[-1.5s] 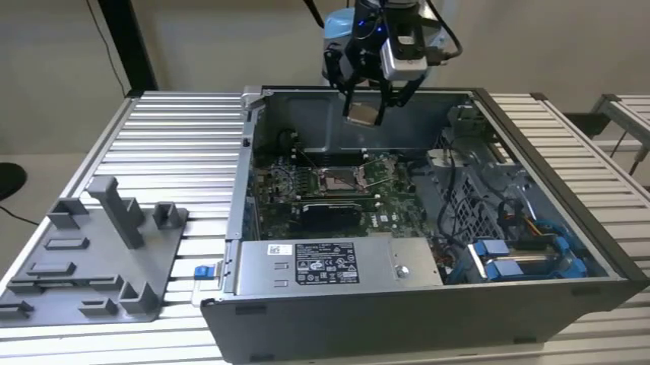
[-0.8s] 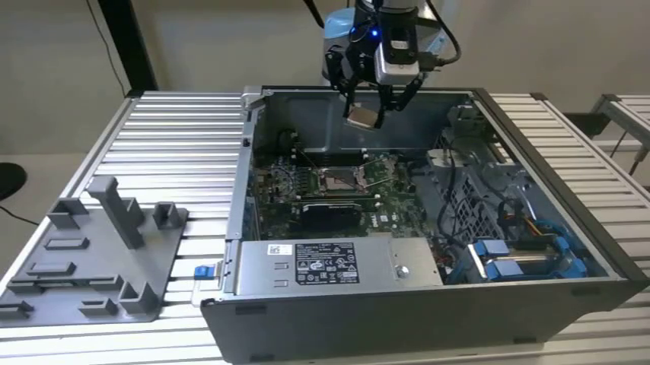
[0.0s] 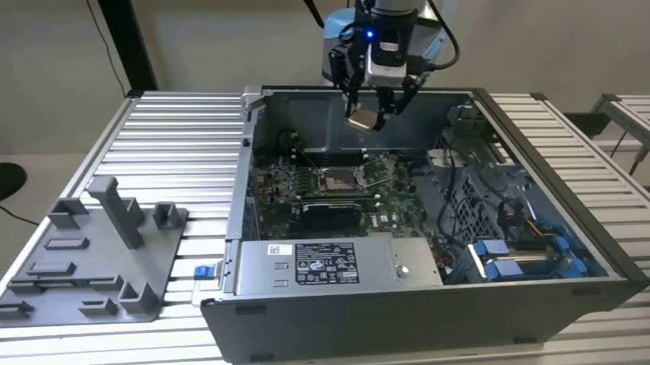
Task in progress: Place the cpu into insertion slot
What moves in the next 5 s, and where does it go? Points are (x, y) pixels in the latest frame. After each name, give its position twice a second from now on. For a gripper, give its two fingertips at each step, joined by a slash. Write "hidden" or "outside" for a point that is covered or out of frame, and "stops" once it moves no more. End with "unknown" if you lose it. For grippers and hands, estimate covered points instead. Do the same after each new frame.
square silver CPU chip: (363, 120) (363, 121) (364, 123) (364, 124) (364, 125) (364, 127) (365, 129) stops
gripper: (364, 125)/(364, 125) (365, 126)/(365, 126) (366, 128)/(366, 128) (366, 130)/(366, 130) (367, 131)/(367, 131) (368, 133)/(368, 133) (368, 134)/(368, 134) (369, 135)/(369, 135) (369, 137)/(369, 137) stops

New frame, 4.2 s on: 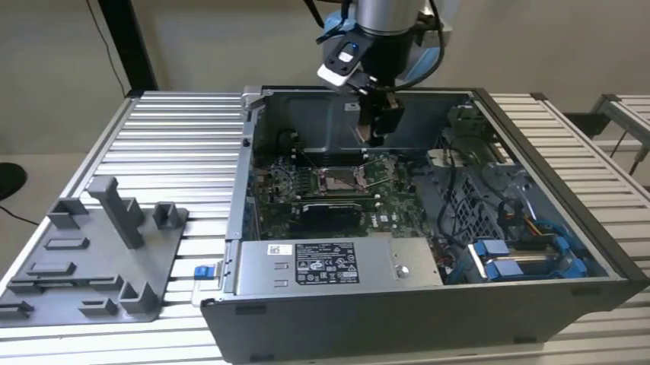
square silver CPU chip: (368, 132) (366, 132) (365, 133) (364, 133) (363, 134) (357, 135) (351, 136) (348, 138) (347, 139) (344, 142) (341, 144)
gripper: (370, 138)/(370, 138) (370, 140)/(370, 140) (370, 143)/(370, 143) (369, 141)/(369, 141) (364, 139)/(364, 139) (357, 138)/(357, 138) (351, 141)/(351, 141) (348, 143)/(348, 143) (347, 144)/(347, 144) (345, 147)/(345, 147) (343, 151)/(343, 151)

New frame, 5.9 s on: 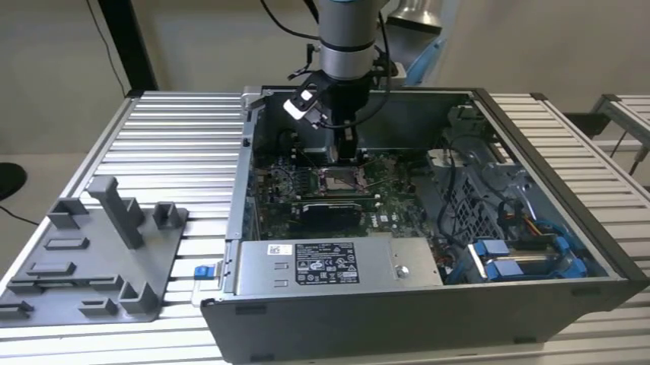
square silver CPU chip: (339, 153) (339, 158) (339, 161) (339, 164) (339, 166) (339, 168) (339, 171) (339, 173) stops
gripper: (341, 159)/(341, 159) (341, 164)/(341, 164) (341, 168)/(341, 168) (341, 169)/(341, 169) (341, 170)/(341, 170) (340, 173)/(340, 173) (340, 175)/(340, 175) (340, 177)/(340, 177) stops

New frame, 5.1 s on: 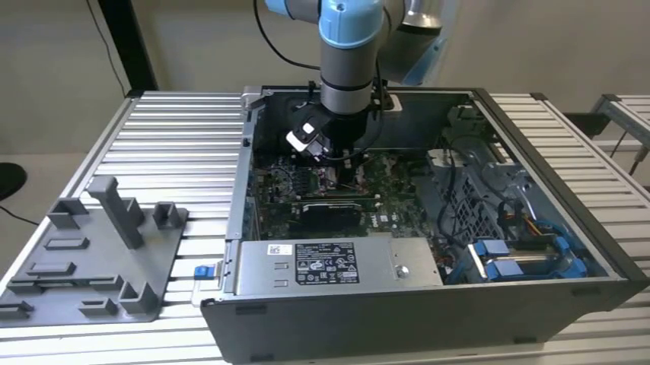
gripper: (339, 180)/(339, 180) (339, 181)/(339, 181) (340, 182)/(340, 182) (340, 182)/(340, 182) (340, 182)/(340, 182) (340, 182)/(340, 182) (340, 182)/(340, 182) (340, 183)/(340, 183) (340, 183)/(340, 183) (340, 183)/(340, 183) (344, 195)/(338, 162)

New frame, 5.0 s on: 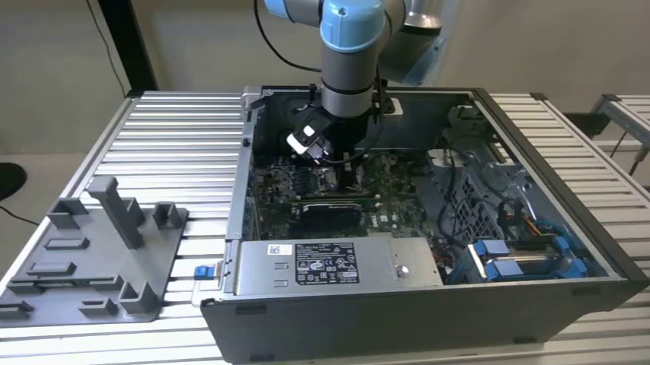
gripper: (344, 195)/(338, 162) (344, 190)/(338, 157) (344, 186)/(339, 153) (345, 178)/(340, 144) (346, 167)/(341, 134) (347, 160)/(342, 126) (347, 160)/(342, 126) (349, 159)/(343, 126) (346, 147)/(346, 147) (347, 147)/(347, 147) (352, 147)/(352, 147)

